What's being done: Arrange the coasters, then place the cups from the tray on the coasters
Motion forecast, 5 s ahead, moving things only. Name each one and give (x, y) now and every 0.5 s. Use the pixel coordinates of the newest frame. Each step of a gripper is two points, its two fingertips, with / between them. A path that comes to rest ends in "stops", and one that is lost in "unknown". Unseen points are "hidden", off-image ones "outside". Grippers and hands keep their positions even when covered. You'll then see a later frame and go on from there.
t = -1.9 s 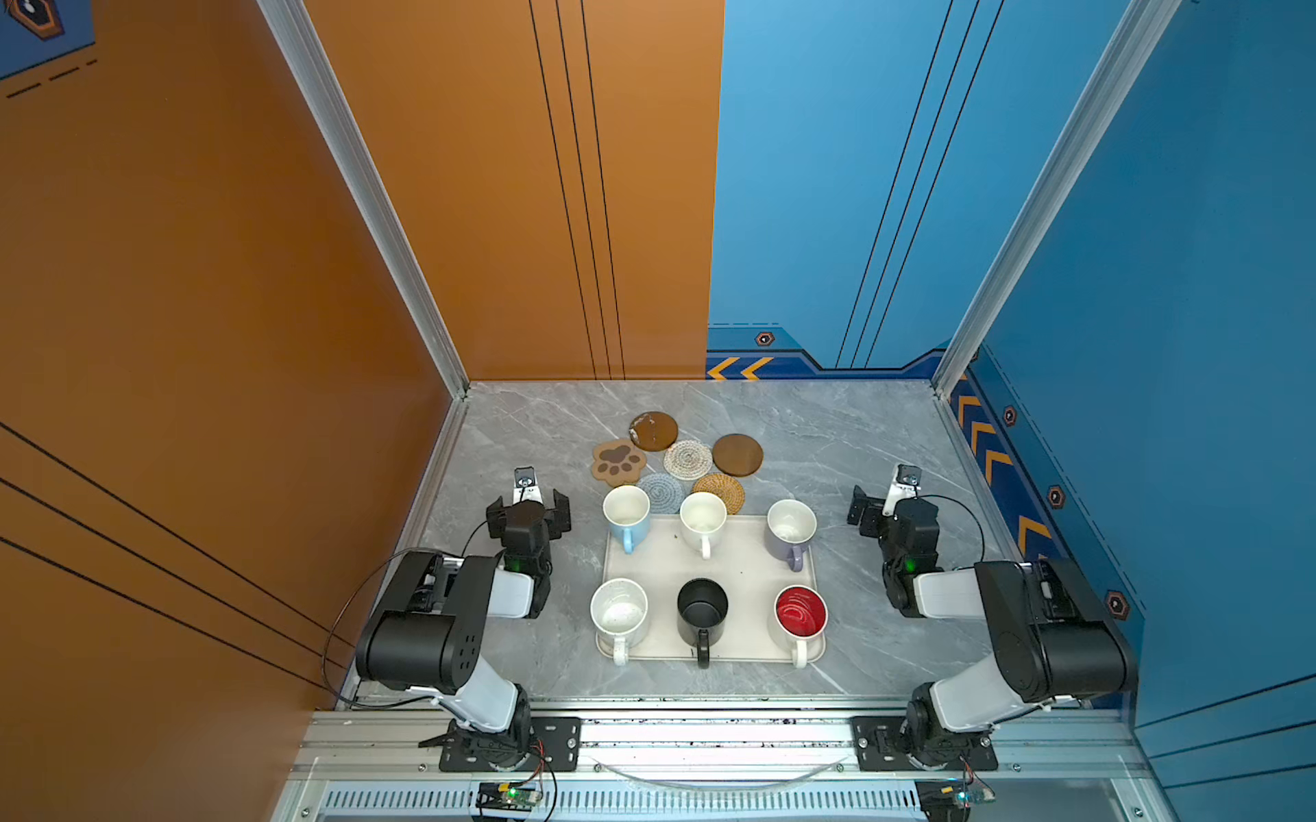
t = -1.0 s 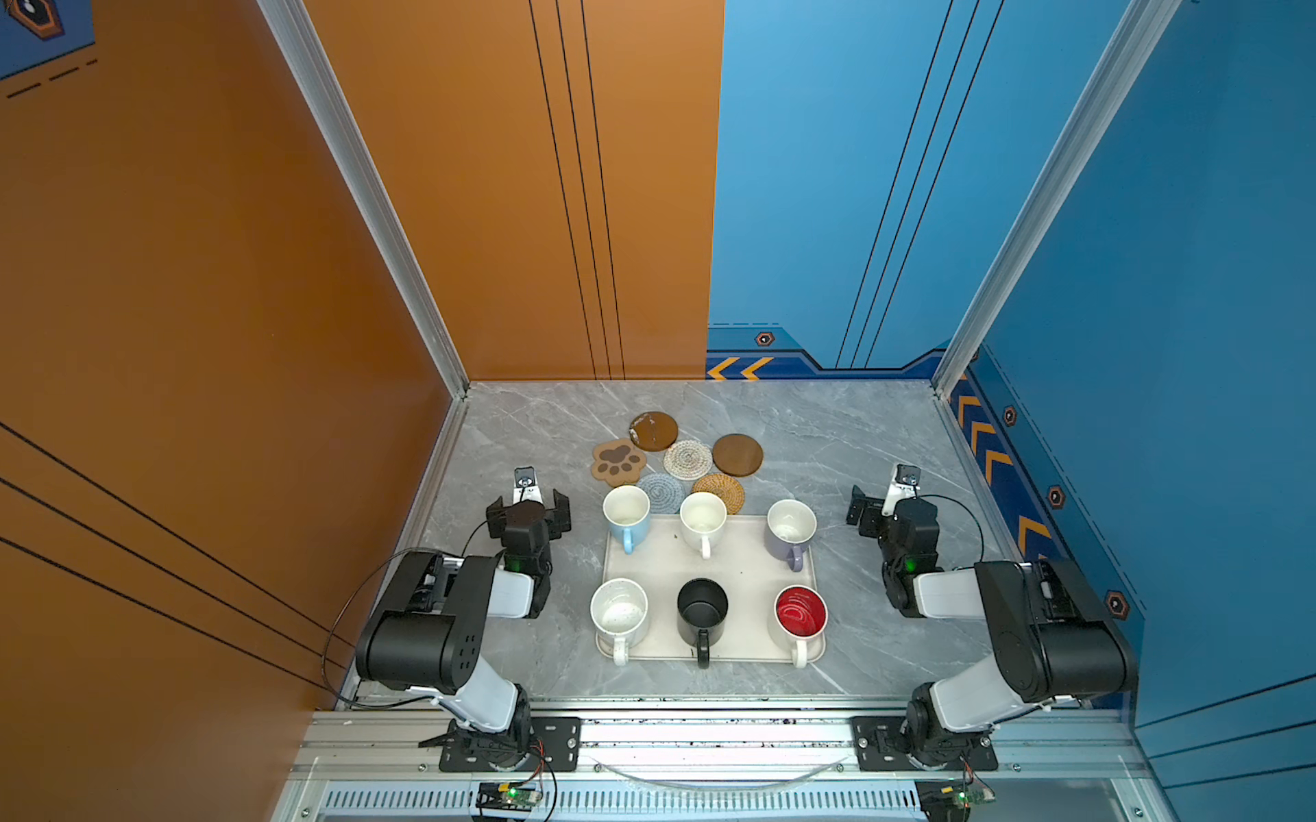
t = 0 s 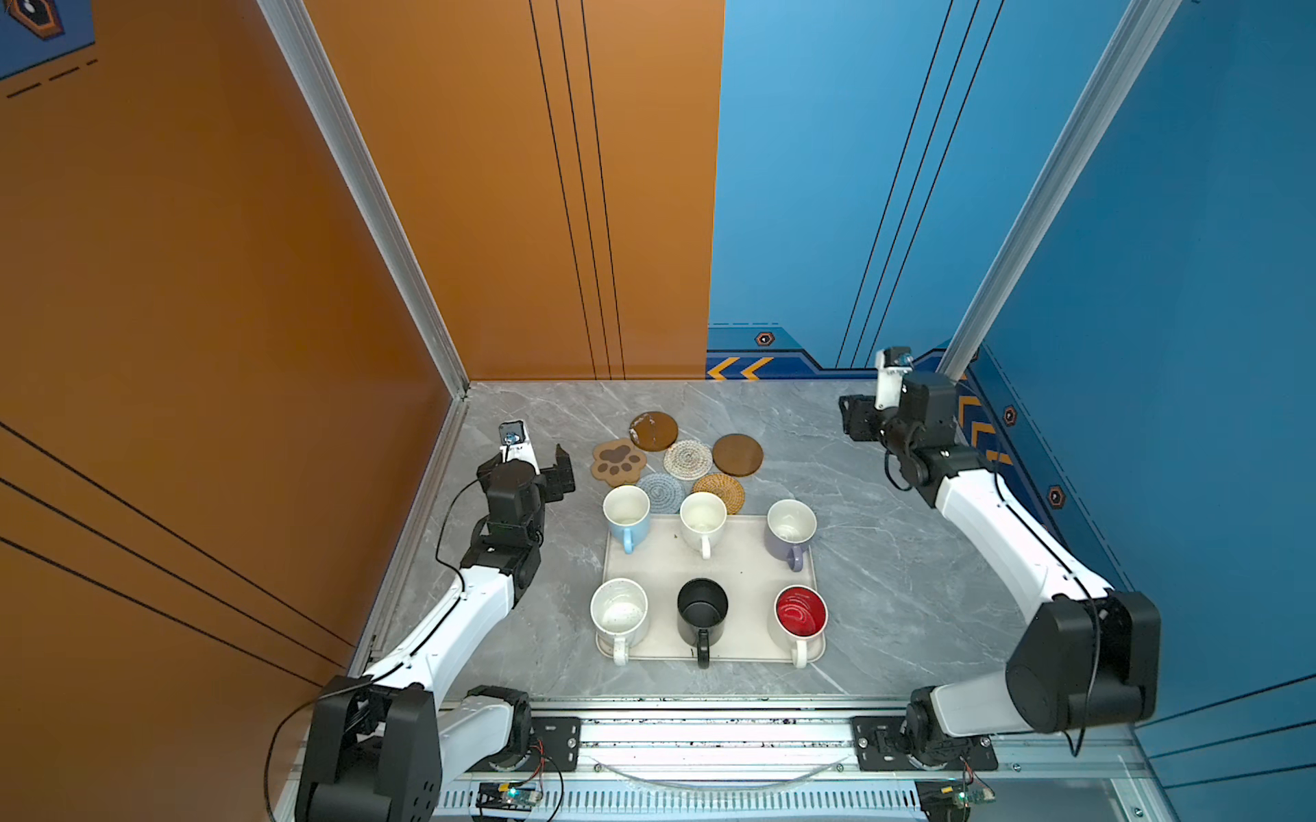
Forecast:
brown wooden round coaster: (736, 454) (736, 454) (736, 454) (736, 454) (736, 454) (751, 458) (765, 461) (779, 464) stops
robot's left gripper: (505, 456)/(559, 448) (543, 474)/(590, 469) (539, 496)/(584, 487) (529, 504)/(577, 493) (526, 505)/(574, 494) (525, 505)/(573, 493) (524, 505)/(573, 493) (527, 506)/(574, 494) (535, 511)/(578, 504) (537, 530)/(578, 523) (536, 537)/(576, 527)
robot's right gripper: (844, 401)/(876, 402) (726, 417)/(740, 415) (691, 428)/(705, 428) (691, 438)/(702, 440) (696, 437)/(708, 439) (699, 445)/(710, 447) (720, 443)/(730, 446) (741, 456)/(750, 458) (757, 456)/(765, 459) (748, 447)/(757, 449) (742, 460)/(750, 462)

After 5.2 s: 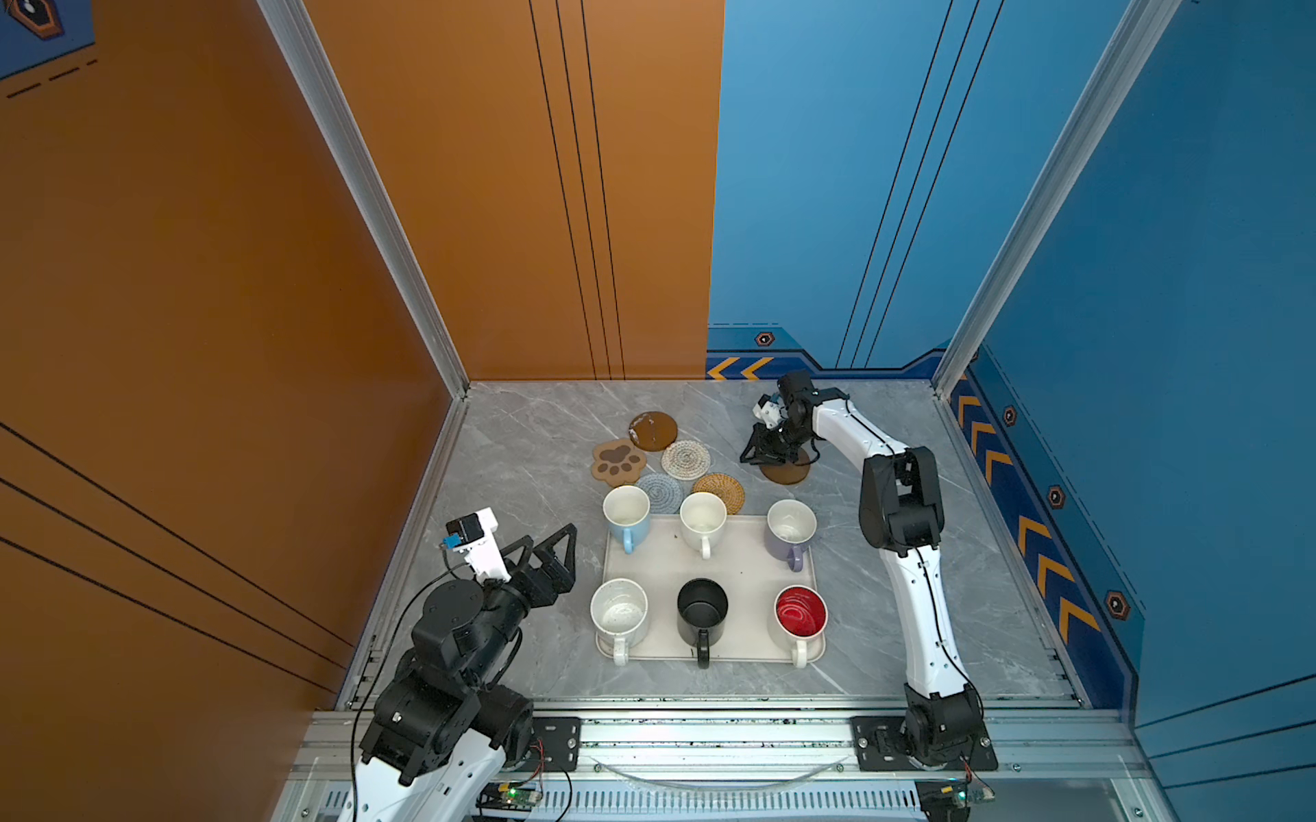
brown wooden round coaster: (783, 464) (794, 462) (802, 459) (804, 458) (804, 458) (804, 458) (808, 461) (815, 465) (824, 468) (833, 472) (835, 473)
robot's left gripper: (534, 538)/(575, 528) (531, 540)/(573, 529) (533, 544)/(575, 533) (532, 544)/(575, 532) (534, 542)/(579, 529) (538, 538)/(583, 524) (540, 536)/(585, 523) (541, 536)/(586, 524) (544, 535)/(588, 525) (548, 531)/(594, 523) (564, 510)/(613, 503)
robot's right gripper: (743, 459)/(751, 461) (759, 462)/(766, 464) (778, 472)/(785, 474) (773, 430)/(780, 432) (765, 434)/(772, 436) (768, 429)/(774, 432) (776, 435)/(782, 437) (782, 445)/(788, 448) (796, 461)/(802, 464) (784, 442)/(787, 443) (737, 464)/(737, 464)

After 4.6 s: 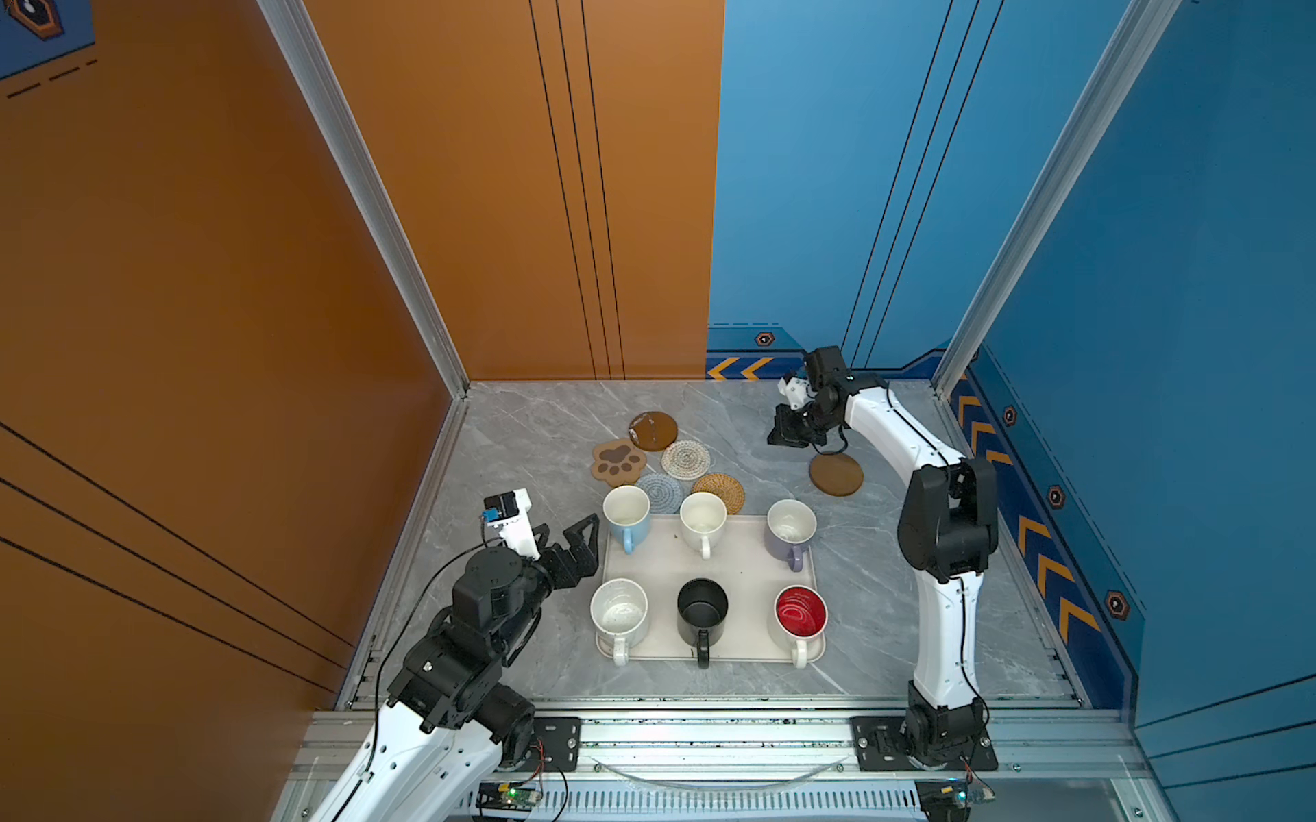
tan woven rattan coaster: (718, 495) (718, 495) (718, 495) (720, 494) (737, 485) (755, 474) (766, 469) (772, 467) stops
robot's left gripper: (551, 527)/(598, 519) (567, 506)/(617, 501) (580, 494)/(629, 489) (583, 489)/(631, 484) (585, 487)/(633, 482) (592, 480)/(641, 475) (597, 479)/(646, 474) (601, 477)/(649, 473) stops
robot's right gripper: (771, 440)/(772, 441) (737, 472)/(738, 472) (729, 492)/(730, 492) (723, 490)/(723, 490) (744, 481)/(745, 481) (761, 472)/(762, 472) (775, 466)/(776, 466) (779, 465)/(780, 465) stops

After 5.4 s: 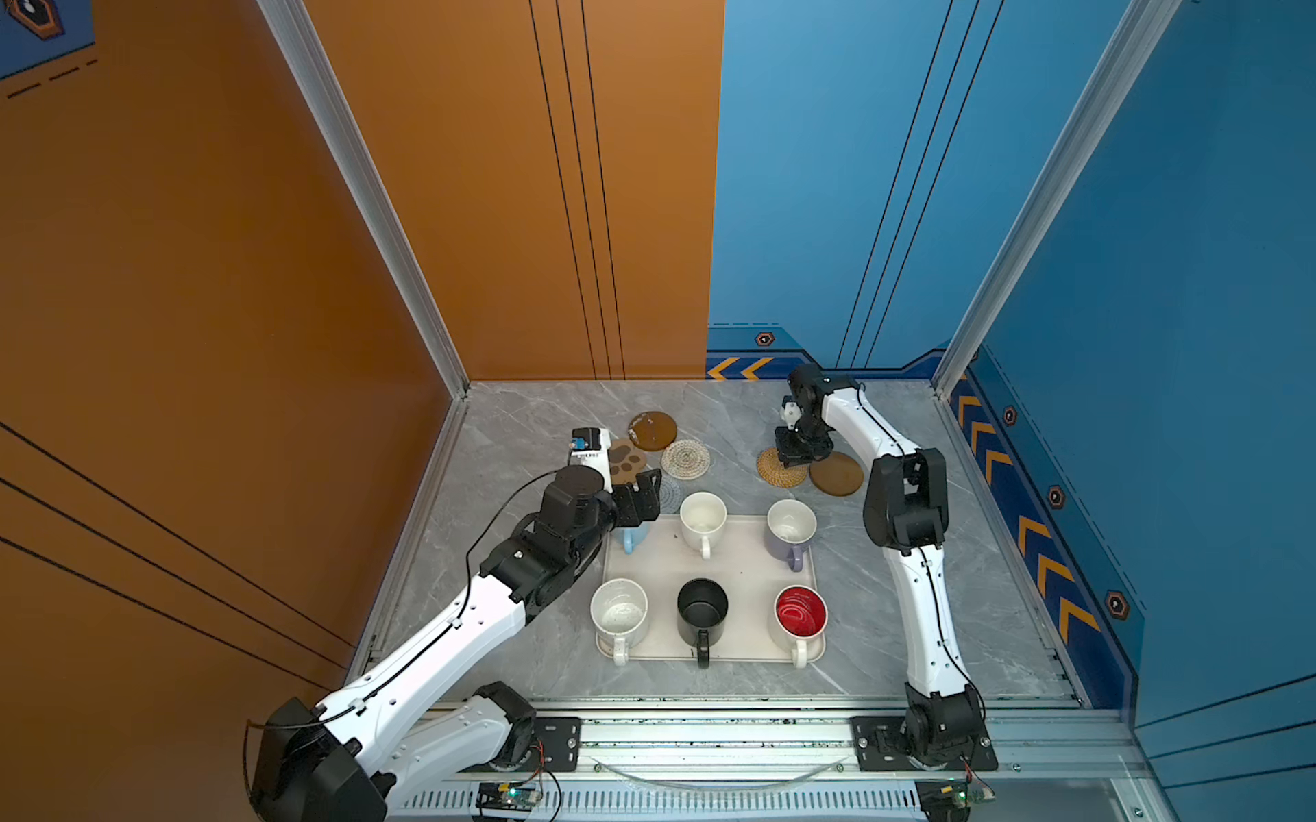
robot's left gripper: (611, 476)/(660, 474) (611, 476)/(660, 474) (606, 446)/(656, 446) (616, 407)/(654, 416) (629, 431)/(662, 442) (626, 454)/(657, 462) (614, 457)/(645, 462) (616, 457)/(646, 462) (610, 460)/(640, 463) (604, 462)/(634, 464) (596, 470)/(625, 470)
robot's right gripper: (788, 466)/(789, 466) (787, 464)/(788, 464) (771, 444)/(772, 444) (776, 427)/(777, 427) (782, 446)/(784, 447) (781, 454)/(783, 455) stops

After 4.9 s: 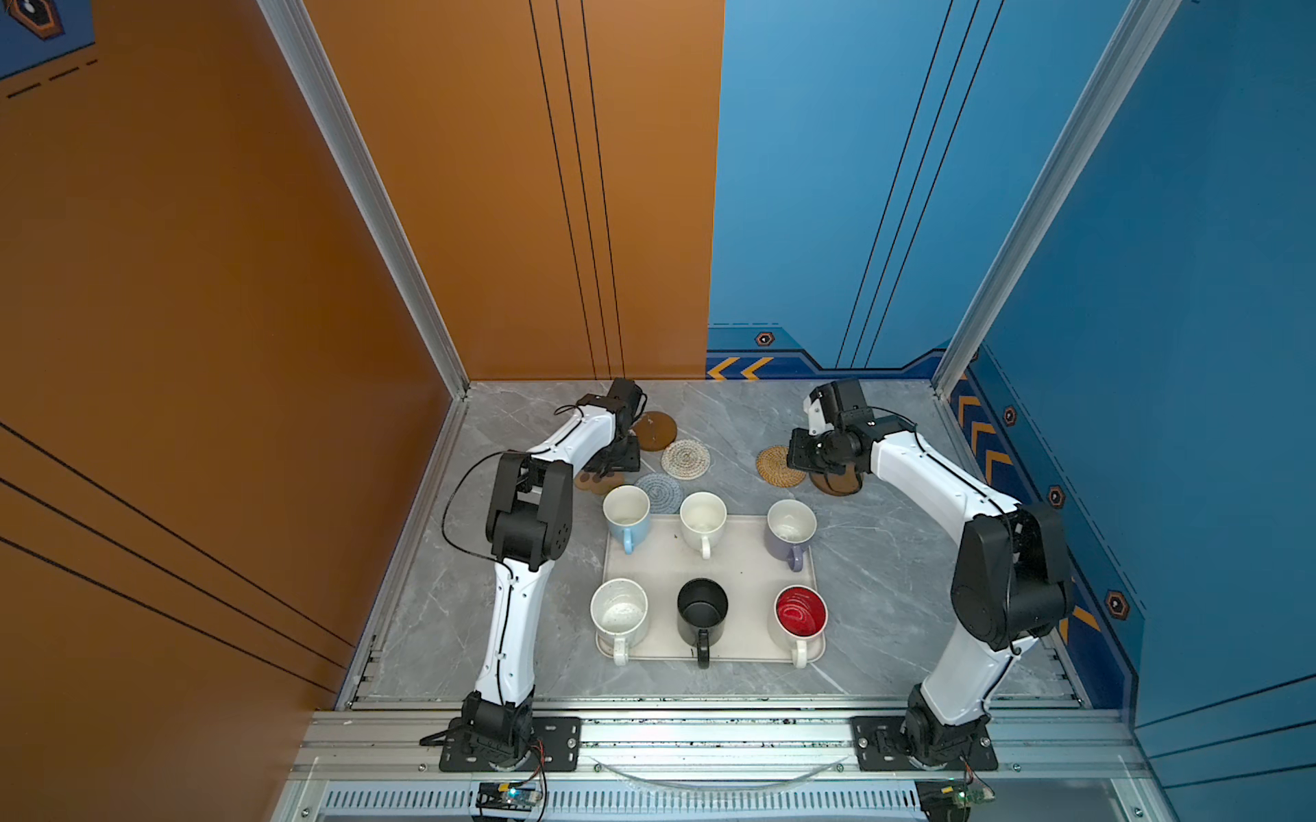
paw-print cork coaster: (598, 473) (588, 479) (581, 479) (572, 481) (572, 481) (572, 481) (572, 481) hidden hidden hidden (572, 481)
robot's left gripper: (598, 468)/(627, 468) (583, 477)/(613, 475) (581, 477)/(611, 475) (573, 476)/(603, 474) (581, 455)/(613, 453) (630, 415)/(662, 413) (662, 416)/(691, 412) (680, 413)/(705, 404) (682, 414)/(706, 405) (671, 418)/(696, 410) (656, 423)/(682, 414)
robot's right gripper: (790, 458)/(792, 458) (790, 457)/(791, 458) (788, 456)/(790, 457) (784, 460)/(785, 460) (778, 444)/(780, 445) (748, 438)/(750, 438) (780, 454)/(782, 455) (805, 467)/(807, 468) stops

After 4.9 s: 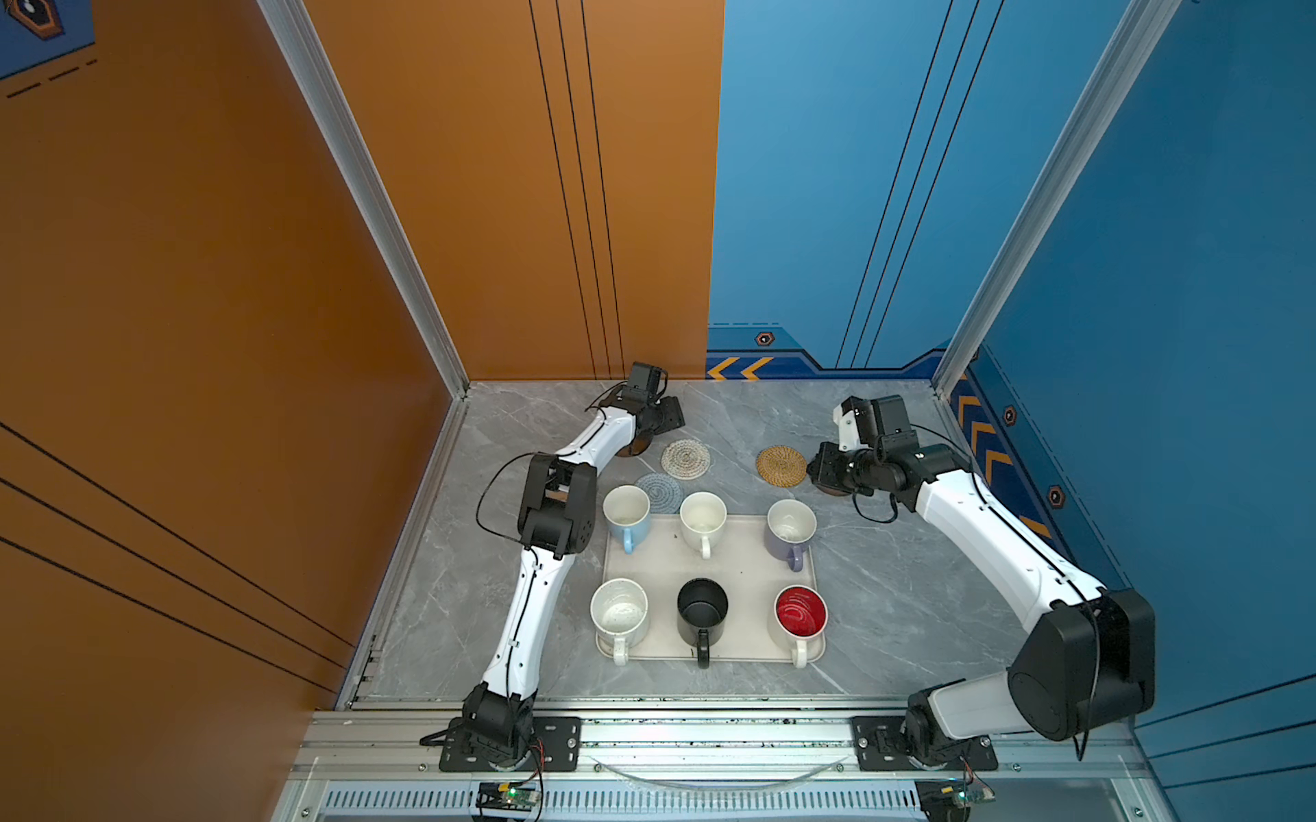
glossy brown round coaster: (627, 436) (627, 436) (627, 436) (627, 436) (627, 436) (627, 436) (630, 439) (630, 448) (628, 456) (625, 463) (627, 468)
robot's left gripper: (658, 423)/(683, 415) (643, 392)/(669, 384) (619, 401)/(644, 392) (617, 405)/(643, 396) (617, 411)/(643, 403) (618, 415)/(644, 408) (617, 420)/(645, 416) (617, 427)/(645, 425) (617, 434)/(645, 434) (616, 441)/(645, 442) (617, 447)/(646, 448)

